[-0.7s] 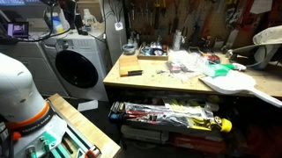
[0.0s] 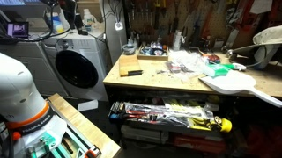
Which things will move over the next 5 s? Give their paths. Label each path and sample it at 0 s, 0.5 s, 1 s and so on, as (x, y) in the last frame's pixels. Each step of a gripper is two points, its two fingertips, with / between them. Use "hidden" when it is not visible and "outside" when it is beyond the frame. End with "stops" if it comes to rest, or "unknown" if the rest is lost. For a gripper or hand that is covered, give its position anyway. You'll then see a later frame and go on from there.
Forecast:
gripper: (81, 34)/(74, 29) (82, 34)/(74, 29) (103, 31)/(94, 27) (118, 31)/(108, 28) (125, 34)/(115, 31) (126, 33)/(116, 31) (131, 39)/(121, 38) (133, 44)/(126, 43) (133, 46)/(130, 46) (134, 47)/(131, 47) (133, 48)/(132, 48)

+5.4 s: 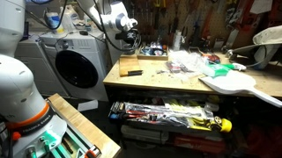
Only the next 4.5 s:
small grey bowl: (129, 49) (130, 49) (131, 49) (131, 48) (131, 47) (128, 50) (125, 54) (126, 63) (128, 66) (130, 66)
gripper: (134, 47)/(134, 47) (135, 45)/(135, 45) (136, 43)/(135, 43) (136, 41)/(136, 41) (135, 40)/(134, 40) (131, 44)/(131, 43) (129, 53)/(129, 53) (132, 63)/(132, 63) (134, 66)/(133, 65) (138, 61)/(131, 58)

